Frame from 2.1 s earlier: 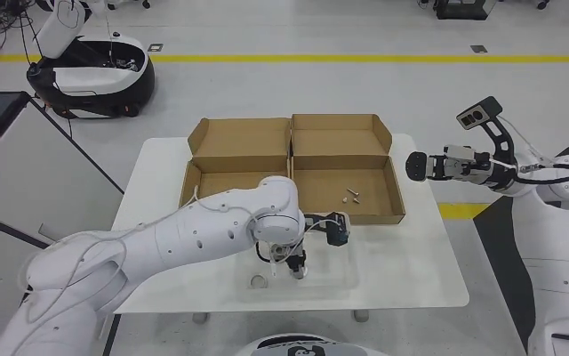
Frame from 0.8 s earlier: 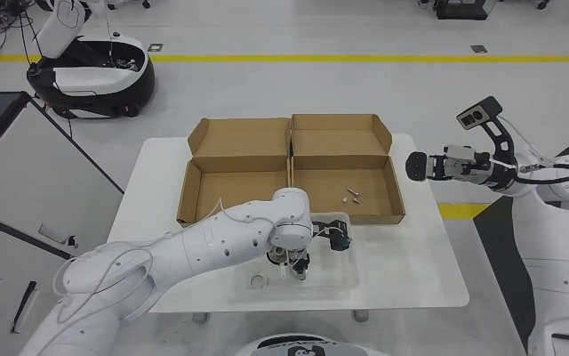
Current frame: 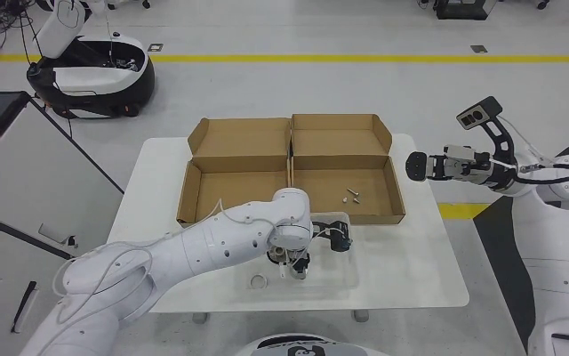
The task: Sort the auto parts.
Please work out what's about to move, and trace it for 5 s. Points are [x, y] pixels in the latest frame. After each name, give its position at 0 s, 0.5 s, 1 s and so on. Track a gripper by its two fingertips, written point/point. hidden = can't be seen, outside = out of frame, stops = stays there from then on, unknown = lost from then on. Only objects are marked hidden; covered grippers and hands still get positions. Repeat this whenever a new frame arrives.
silver metal ring: [299, 271] [299, 271] [299, 271] [299, 271] [299, 271] [299, 271] [299, 271] [300, 270] [303, 270] [305, 249] [302, 223]
robot's left gripper: [301, 229]/[301, 281] [302, 229]/[301, 281] [303, 235]/[303, 276] [300, 235]/[300, 275] [300, 244]/[299, 270] [301, 251]/[300, 271] [301, 253]/[301, 269] [302, 253]/[301, 268] [302, 261]/[302, 263] [306, 244]/[306, 245] [307, 214]/[307, 215]

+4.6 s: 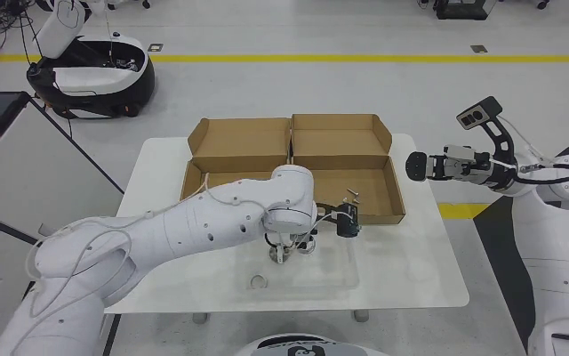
silver metal ring: [306, 245] [301, 217] [297, 197] [294, 189] [293, 185] [275, 179] [233, 171] [192, 172] [190, 169] [194, 168] [221, 174]
robot's left gripper: [305, 236]/[305, 237] [307, 206]/[306, 207] [296, 182]/[296, 183] [299, 176]/[298, 178] [298, 175]/[298, 176] [283, 163]/[283, 165] [229, 143]/[230, 145] [176, 150]/[177, 152] [215, 147]/[216, 149] [159, 138]/[160, 140] [218, 150]/[219, 153]

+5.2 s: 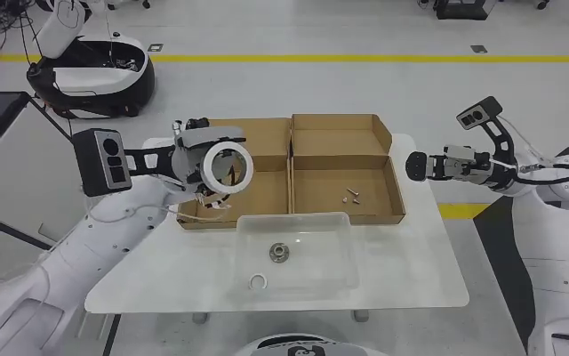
silver metal ring: [228, 167] [218, 184] [217, 184] [220, 149] [276, 145] [269, 119] [255, 144] [253, 158] [251, 172] [250, 184] [253, 188]
robot's left gripper: [225, 145]/[226, 147] [215, 159]/[215, 161] [214, 158]/[215, 161] [217, 125]/[218, 127] [278, 131]/[278, 132] [272, 107]/[272, 108] [258, 137]/[258, 137] [250, 159]/[250, 160] [252, 175]/[251, 175] [253, 180]/[253, 181] [257, 185]/[257, 186]

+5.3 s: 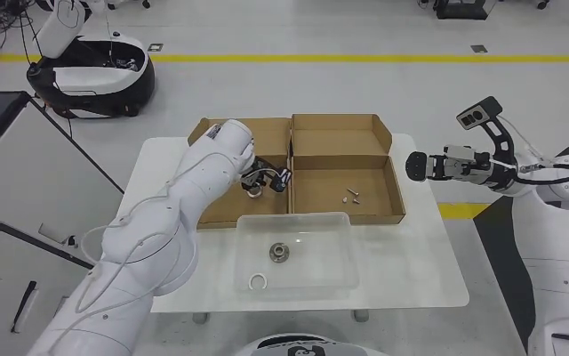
robot's left gripper: [259, 183]/[257, 188] [270, 157]/[250, 194] [270, 135]/[250, 176] [276, 137]/[253, 183] [279, 174]/[252, 227] [280, 197]/[249, 253] [282, 208]/[248, 263] [297, 215]/[266, 271] [297, 215]/[266, 271] [297, 215]/[266, 271] [289, 210]/[261, 264]

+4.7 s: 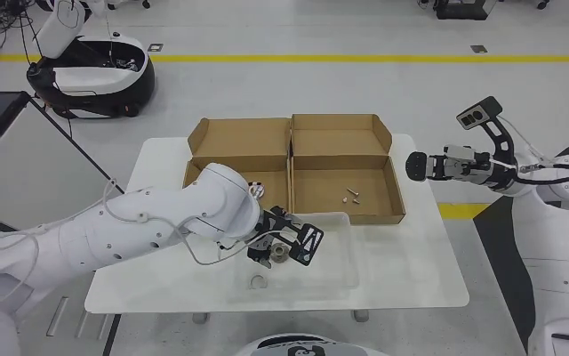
robot's left gripper: [295, 214]/[265, 269] [287, 215]/[261, 269] [287, 222]/[260, 273] [287, 225]/[260, 276] [287, 222]/[261, 273] [285, 223]/[261, 271] [285, 222]/[261, 267] [289, 224]/[267, 265] [283, 235]/[271, 257] stops

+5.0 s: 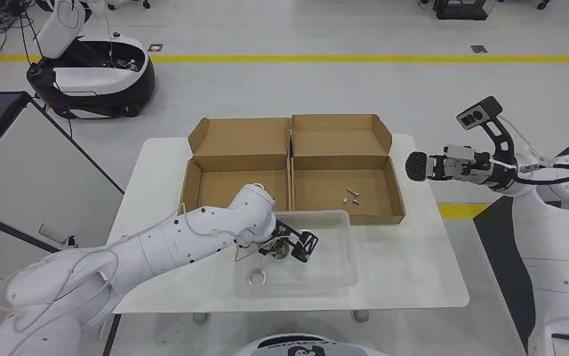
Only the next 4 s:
robot's left gripper: [283, 235]/[272, 254] [287, 237]/[275, 256] [287, 235]/[274, 255] [291, 239]/[278, 260] [291, 239]/[278, 260] [295, 227]/[273, 261] [297, 224]/[269, 268] [291, 235]/[278, 257] [289, 240]/[278, 258]

